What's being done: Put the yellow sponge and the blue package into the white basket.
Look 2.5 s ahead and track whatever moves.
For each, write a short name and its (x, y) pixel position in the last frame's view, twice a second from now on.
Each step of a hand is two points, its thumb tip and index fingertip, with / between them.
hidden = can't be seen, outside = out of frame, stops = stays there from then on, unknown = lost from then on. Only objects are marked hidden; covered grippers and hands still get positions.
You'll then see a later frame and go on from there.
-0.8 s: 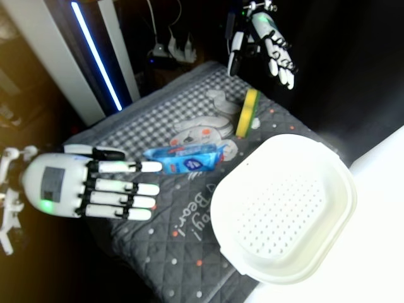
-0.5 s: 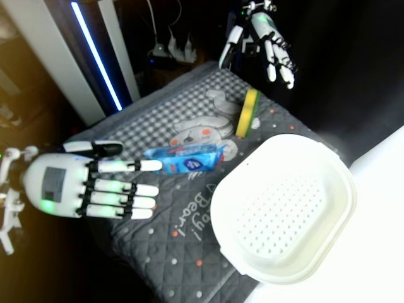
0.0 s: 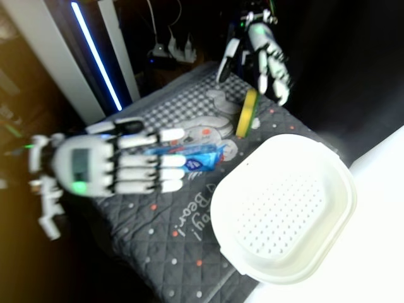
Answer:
yellow and green sponge: (247, 113) (247, 113) (242, 111) (247, 100) (264, 115) (282, 151)
blue package: (185, 158) (185, 158) (183, 159) (190, 148) (217, 163) (253, 199)
left robot hand: (143, 126)/(184, 133) (165, 134)/(208, 144) (173, 148)/(212, 154) (181, 145)/(218, 146) (209, 145)/(258, 151) (246, 155)/(315, 171)
right robot hand: (219, 82)/(262, 93) (219, 99)/(260, 117) (229, 104)/(254, 122) (245, 88)/(252, 108) (255, 100)/(280, 125) (260, 135)/(324, 167)

